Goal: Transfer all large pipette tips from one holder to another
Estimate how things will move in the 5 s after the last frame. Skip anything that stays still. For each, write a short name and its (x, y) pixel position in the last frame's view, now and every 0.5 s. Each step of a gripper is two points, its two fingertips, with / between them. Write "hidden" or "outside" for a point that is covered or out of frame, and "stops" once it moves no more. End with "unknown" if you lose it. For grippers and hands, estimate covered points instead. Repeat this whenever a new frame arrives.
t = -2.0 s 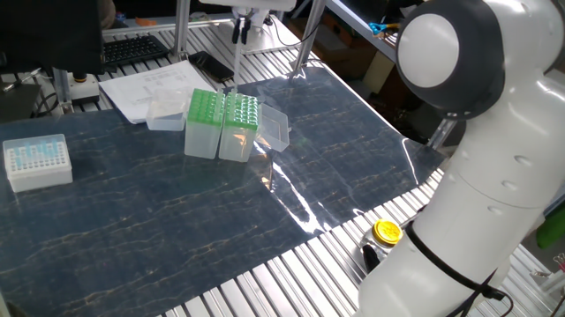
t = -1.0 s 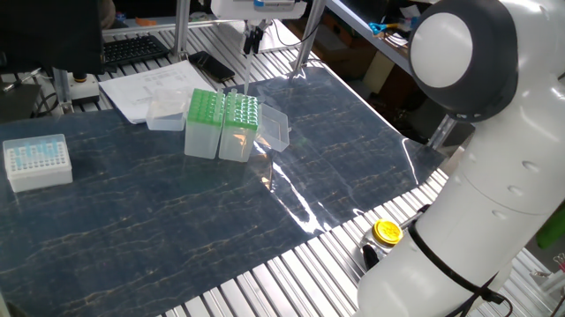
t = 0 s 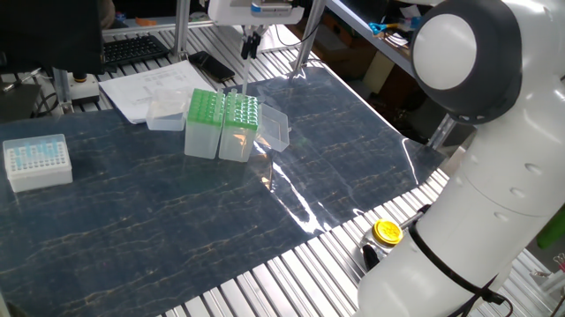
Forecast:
large clear pipette tip: (245, 77) (243, 80) (243, 83) (245, 83) (245, 84) (247, 85) stops
gripper: (249, 58)/(247, 58) (247, 63)/(245, 63) (247, 65)/(245, 65) (247, 65)/(245, 65) (247, 65)/(245, 65) (251, 64)/(249, 64) (253, 67)/(251, 67) (254, 72)/(252, 72) stops

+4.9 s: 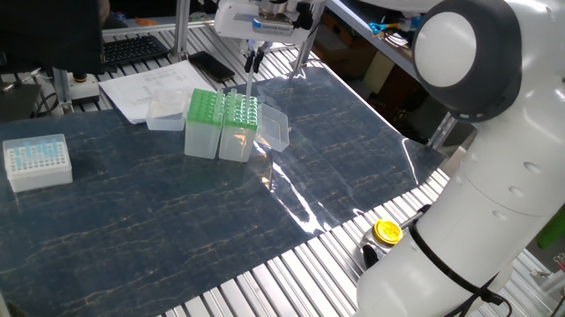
large clear pipette tip: (249, 89) (246, 87) (245, 87) (247, 87) (249, 86) (252, 85) (251, 87) (249, 92) (249, 95) (248, 103) (247, 108)
gripper: (252, 72)/(250, 72) (250, 71)/(247, 71) (249, 70)/(246, 70) (253, 69)/(251, 69) (257, 58)/(255, 58) (258, 67)/(255, 66) (254, 70)/(252, 70) (254, 75)/(251, 74) (254, 78)/(251, 78) (254, 87)/(251, 86) (253, 91)/(250, 91)

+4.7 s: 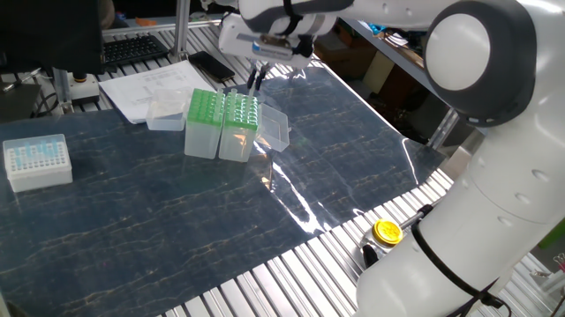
large clear pipette tip: (248, 105) (247, 110) (246, 116) (245, 121) stops
gripper: (253, 89)/(251, 88) (253, 91)/(250, 91) (253, 91)/(250, 91) (253, 91)/(250, 91) (265, 99)/(232, 91) (261, 102)/(229, 90) (252, 107)/(221, 91) (243, 110)/(215, 91) (237, 112)/(211, 92) (234, 114)/(210, 94) (230, 118)/(207, 98)

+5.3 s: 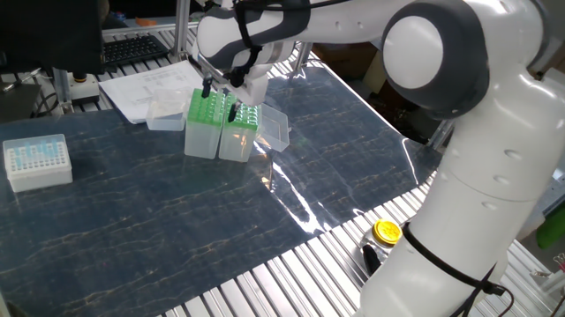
large clear pipette tip: (213, 130) (213, 130) (213, 130) (213, 130) (213, 130) (213, 130) (212, 130) (211, 129) (211, 129) (210, 126) (213, 119)
gripper: (228, 120)/(205, 99) (226, 122)/(204, 101) (224, 123)/(202, 102) (224, 124)/(202, 103) (224, 125)/(202, 104) (224, 125)/(202, 104) (224, 125)/(202, 104) (224, 125)/(202, 104) (224, 125)/(202, 104) (214, 112)/(212, 111) (215, 104)/(214, 103)

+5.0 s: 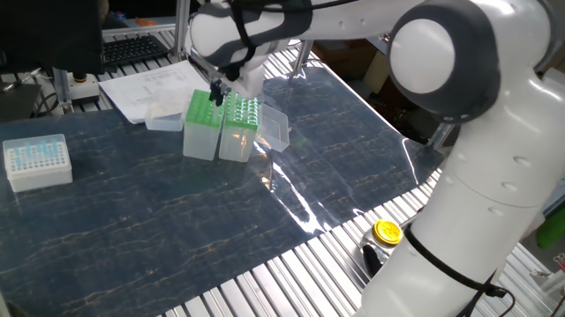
large clear pipette tip: (213, 119) (215, 112) (217, 107) (221, 101) (230, 89) (236, 85) (241, 83) (252, 80) (262, 78) (263, 82) (262, 88)
gripper: (216, 103)/(214, 101) (218, 95)/(217, 93) (219, 90)/(217, 89) (226, 79)/(224, 77) (234, 73)/(231, 71) (240, 68)/(238, 67) (246, 65)/(244, 64) (255, 62)/(252, 61) (266, 59)/(263, 59) (267, 66)/(264, 65) (267, 70)/(264, 70)

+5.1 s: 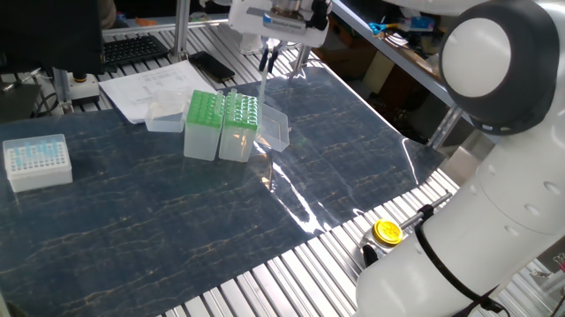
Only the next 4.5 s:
large clear pipette tip: (262, 89) (260, 94) (258, 98) (257, 102) (255, 106) (254, 110) (253, 114) (251, 118) stops
gripper: (266, 72)/(263, 72) (263, 77)/(261, 76) (262, 79)/(259, 79) (261, 82)/(258, 82) (259, 86)/(257, 86) (260, 91)/(257, 90) (260, 91)/(257, 90) (260, 91)/(257, 90) (274, 95)/(240, 89) (268, 100)/(234, 91)

